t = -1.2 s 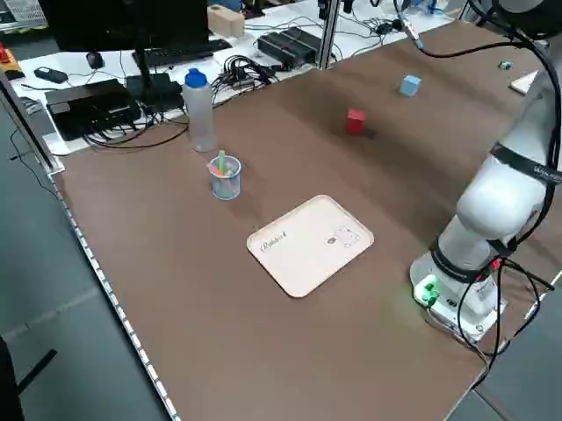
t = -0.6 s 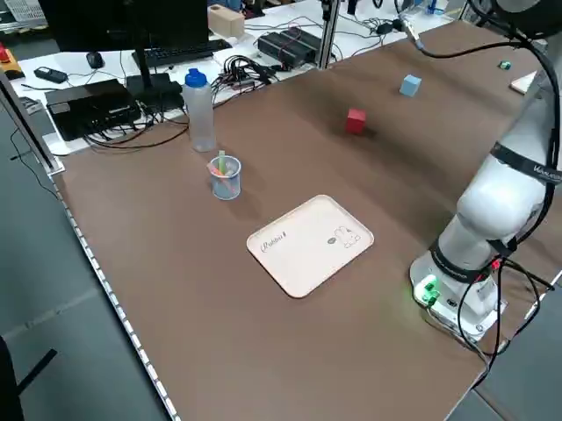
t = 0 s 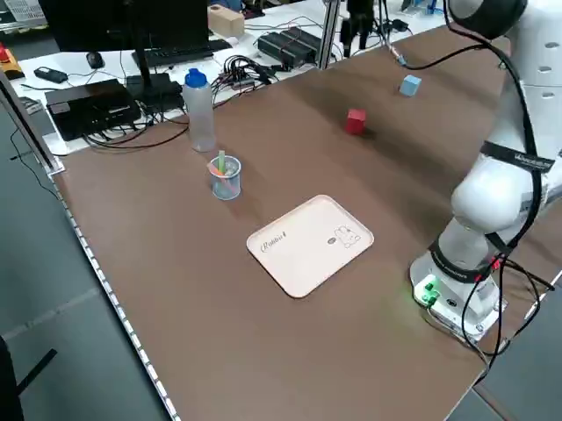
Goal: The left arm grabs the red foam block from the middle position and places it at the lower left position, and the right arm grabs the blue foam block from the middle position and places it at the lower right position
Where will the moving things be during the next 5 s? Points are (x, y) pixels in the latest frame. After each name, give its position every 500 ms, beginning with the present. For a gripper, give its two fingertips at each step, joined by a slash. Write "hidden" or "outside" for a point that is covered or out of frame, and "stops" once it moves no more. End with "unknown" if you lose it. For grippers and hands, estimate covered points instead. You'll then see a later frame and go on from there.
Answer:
red foam block: (356, 121) (356, 121) (356, 121) (356, 121) (356, 121) (348, 117) (336, 110) (315, 143) (291, 185) (272, 220) (275, 224)
left gripper: (346, 58)/(363, 50) (349, 77)/(361, 68) (353, 96)/(360, 87) (357, 116)/(358, 105) (355, 125)/(358, 113) (347, 124)/(350, 113) (333, 116)/(339, 106) (309, 149)/(319, 137) (283, 191)/(297, 178) (262, 222)/(280, 208) (262, 206)/(283, 193)
right gripper: outside outside outside (410, 68)/(425, 61) (408, 78)/(422, 74) (407, 84)/(420, 80) (407, 87)/(418, 81) outside outside outside outside

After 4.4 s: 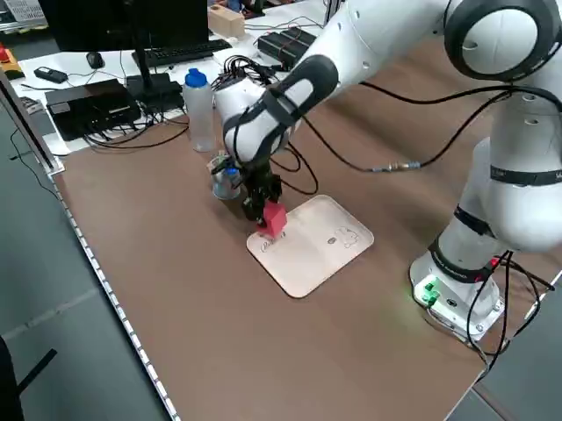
red foam block: (271, 219) (275, 223) (278, 227) stops
left gripper: (262, 225)/(279, 210) (262, 210)/(283, 196) (262, 194)/(286, 181) (260, 147)/(287, 136) (269, 78)/(295, 69) (295, 44)/(321, 37) (316, 17)/(341, 11) (315, 21)/(340, 13) stops

